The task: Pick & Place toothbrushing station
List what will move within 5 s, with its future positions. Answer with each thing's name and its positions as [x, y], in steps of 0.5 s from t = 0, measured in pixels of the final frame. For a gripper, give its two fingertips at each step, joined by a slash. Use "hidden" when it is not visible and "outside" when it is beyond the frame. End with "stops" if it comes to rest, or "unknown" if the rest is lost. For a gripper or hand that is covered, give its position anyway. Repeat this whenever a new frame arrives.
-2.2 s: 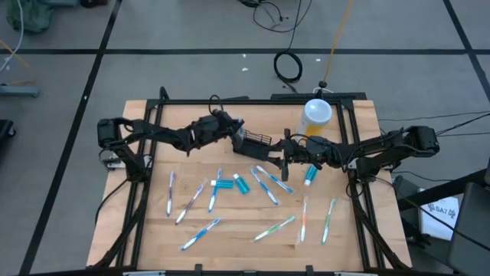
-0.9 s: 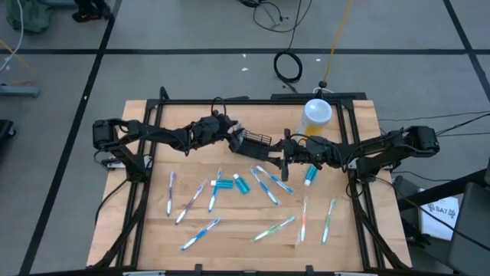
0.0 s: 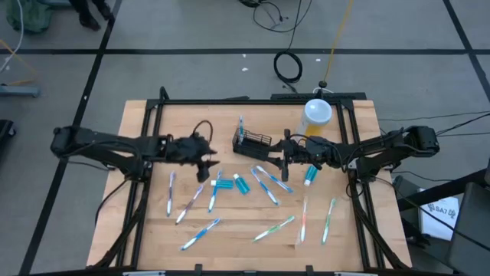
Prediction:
purple toothbrush: [170, 194] [170, 194] [170, 194] [170, 194] [170, 194] [170, 195] [185, 181] [206, 164] [234, 143] [235, 130] [235, 128]
robot's left gripper: [217, 154]/[219, 162] [179, 173]/[185, 179] [170, 175]/[177, 179] [167, 179]/[175, 182] [165, 180]/[173, 182] [175, 181]/[176, 182] [192, 171]/[193, 171] [209, 157]/[210, 157] [241, 140]/[241, 141] [234, 117]/[234, 118] [238, 124]/[238, 124]
robot's right gripper: [261, 157]/[262, 150] [261, 157]/[262, 150] [261, 156]/[262, 149] [261, 156]/[261, 149] [261, 156]/[262, 150] [261, 156]/[261, 149] [261, 164]/[261, 157] [264, 179]/[261, 169] [263, 176]/[261, 166] stops

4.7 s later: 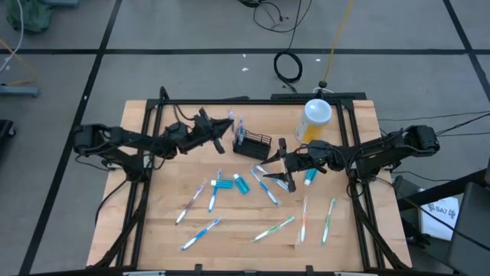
purple toothbrush: [233, 126] [237, 130] [237, 131] [237, 132] stops
robot's left gripper: [234, 120]/[234, 121] [239, 124]/[239, 124] [240, 127]/[240, 127] [237, 125]/[239, 128] [234, 122]/[239, 130] [227, 133]/[232, 142] [216, 138]/[221, 146] [218, 149]/[220, 157] [215, 171]/[215, 180] [213, 174]/[212, 183] [215, 177]/[214, 186]
robot's right gripper: [263, 175]/[261, 164] [263, 175]/[261, 165] [263, 175]/[261, 165] [263, 175]/[261, 165] [263, 176]/[261, 165] [262, 174]/[261, 164] [256, 180]/[256, 170] [236, 185]/[237, 175] [232, 188]/[233, 178] stops

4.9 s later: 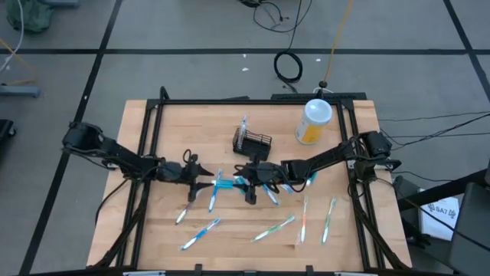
small teal mouthwash bottle: [222, 184] [223, 185] [224, 186] [225, 186] [226, 186] [231, 190] [240, 171] [245, 152] [246, 140] hidden hidden
robot's left gripper: [214, 176]/[214, 185] [216, 179]/[216, 187] [218, 185]/[218, 190] [219, 186]/[218, 191] [220, 184]/[220, 189] [223, 188]/[222, 193] [231, 166]/[230, 171] [238, 146]/[236, 152] [238, 136]/[237, 141] [250, 138]/[246, 141] [246, 129]/[241, 131]
robot's right gripper: [232, 185]/[233, 175] [232, 185]/[233, 176] [232, 185]/[233, 176] [232, 185]/[233, 176] [232, 185]/[233, 176] [234, 185]/[234, 175] [264, 181]/[266, 171] [276, 187]/[277, 177] stops

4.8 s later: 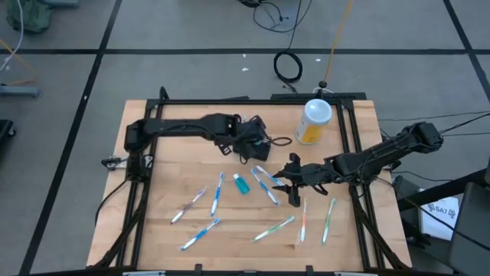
robot's left gripper: [250, 132]/[246, 135] [244, 125]/[240, 128] [246, 132]/[241, 134] [247, 134]/[242, 135] [248, 138]/[243, 138] [256, 139]/[251, 138] [254, 136]/[248, 134] [254, 137]/[249, 136] [254, 137]/[249, 135] [260, 136]/[254, 135] [259, 135]/[254, 134]

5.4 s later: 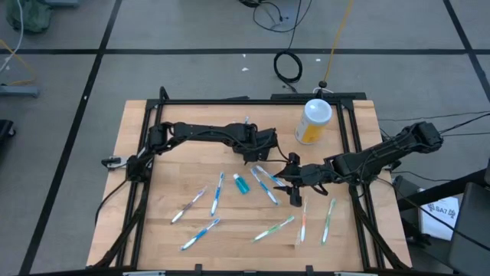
robot's left gripper: [260, 134]/[252, 134] [258, 133]/[250, 133] [258, 133]/[250, 132] [261, 133]/[253, 132] [260, 132]/[252, 131] [260, 130]/[252, 129] [255, 121]/[248, 126] [200, 112]/[202, 123] [178, 123]/[182, 133] [198, 141]/[201, 149] [201, 146]/[204, 154]
robot's right gripper: [274, 187]/[274, 177] [274, 188]/[274, 178] [274, 187]/[274, 177] [274, 187]/[274, 177] [274, 187]/[274, 177] [273, 187]/[273, 177] [274, 187]/[274, 177] [271, 185]/[272, 175] [271, 183]/[273, 174] [277, 192]/[277, 185] [269, 173]/[272, 165]

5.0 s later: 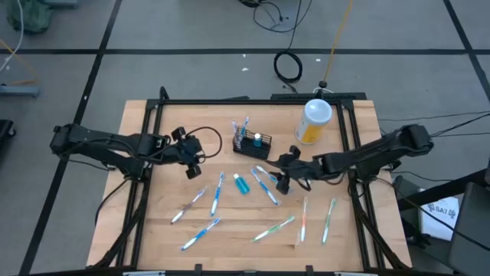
blue toothbrush: [275, 179] [275, 179] [275, 179] [272, 168] [268, 156] [264, 137] stops
robot's right gripper: [269, 173]/[272, 165] [262, 173]/[266, 166] [263, 173]/[265, 168] [263, 173]/[263, 173] [259, 147]/[259, 147] [257, 125]/[258, 125] [254, 119]/[255, 119] [257, 120]/[258, 119] [257, 115]/[258, 115] [255, 118]/[256, 116] [253, 119]/[258, 114]

